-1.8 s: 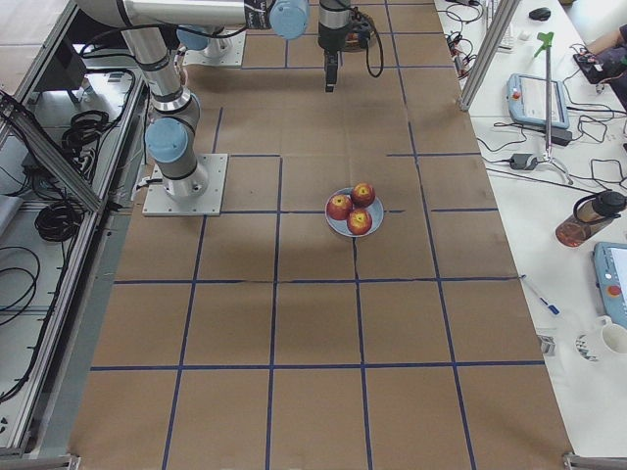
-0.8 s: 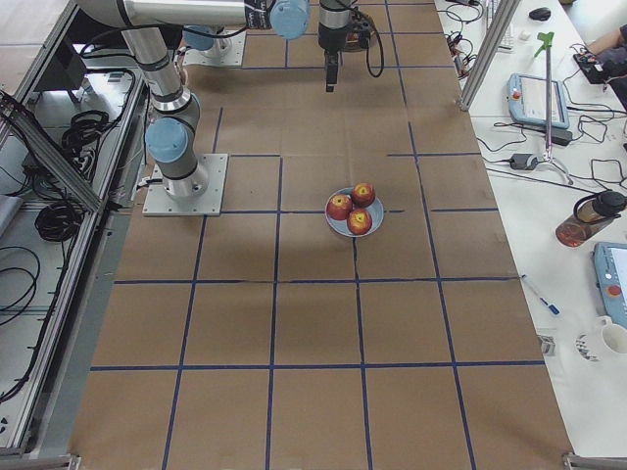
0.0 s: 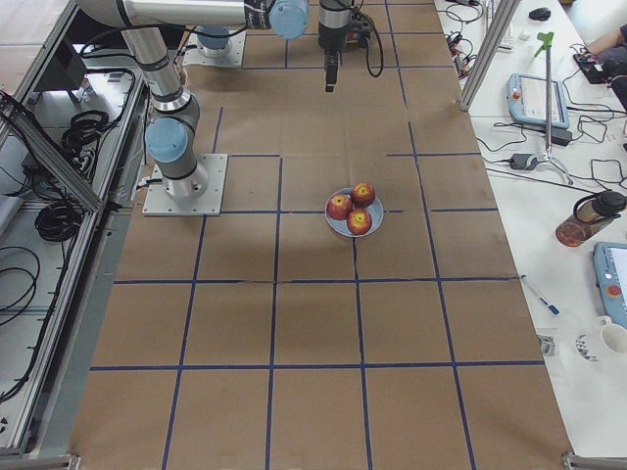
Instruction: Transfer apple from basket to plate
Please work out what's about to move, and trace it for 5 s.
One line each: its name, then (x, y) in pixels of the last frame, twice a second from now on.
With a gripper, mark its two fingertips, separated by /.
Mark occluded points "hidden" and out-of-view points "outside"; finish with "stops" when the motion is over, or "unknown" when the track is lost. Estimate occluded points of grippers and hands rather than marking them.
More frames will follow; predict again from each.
red-yellow apple: hidden hidden hidden hidden hidden (353, 77) (351, 88) (349, 99) stops
right gripper: outside outside outside outside outside (353, 84)/(353, 72) (350, 95)/(350, 83) (347, 106)/(347, 94) (350, 93)/(349, 81) (353, 79)/(352, 67) outside

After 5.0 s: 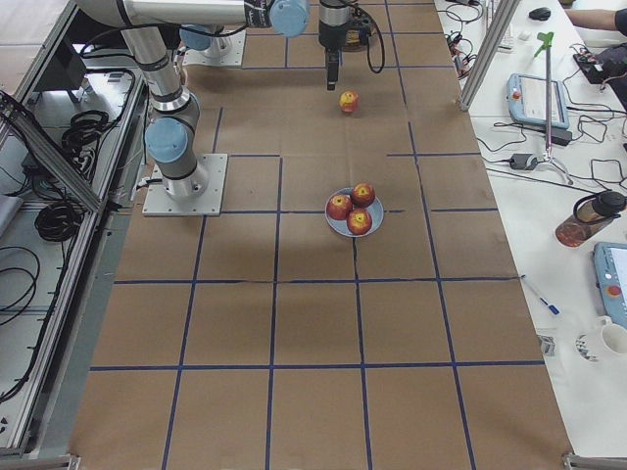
red-yellow apple: (349, 101) (349, 101) (349, 101) (349, 101) (349, 101) (349, 101) (349, 101) (354, 101) (361, 102) (362, 120) (356, 160)
left gripper: (331, 89)/(331, 75) (336, 83)/(336, 70) (342, 74)/(341, 62) (347, 72)/(346, 60) (348, 89)/(348, 76) (350, 105)/(349, 92) (350, 109)/(349, 96) (356, 109)/(355, 97) (363, 109)/(362, 96) (365, 127)/(363, 115) (360, 167)/(359, 154)

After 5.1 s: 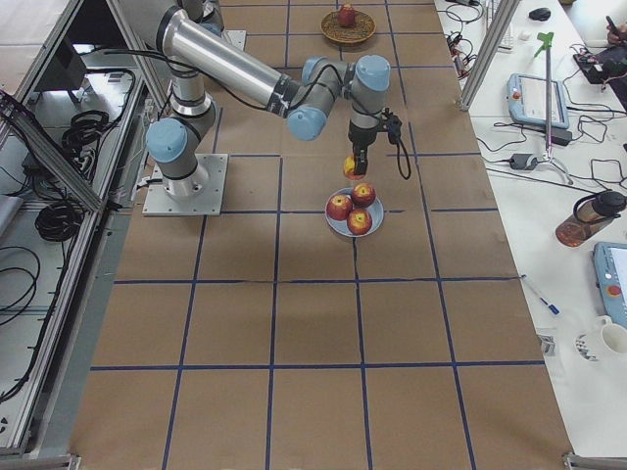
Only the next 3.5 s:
red-yellow apple: (355, 167) (355, 186) (356, 198) stops
left gripper: (360, 174)/(359, 162) (359, 194)/(358, 180) (359, 205)/(358, 190) (360, 199)/(359, 184) (362, 194)/(360, 177) (359, 179)/(358, 162) (350, 143)/(349, 128) (340, 108)/(340, 94)

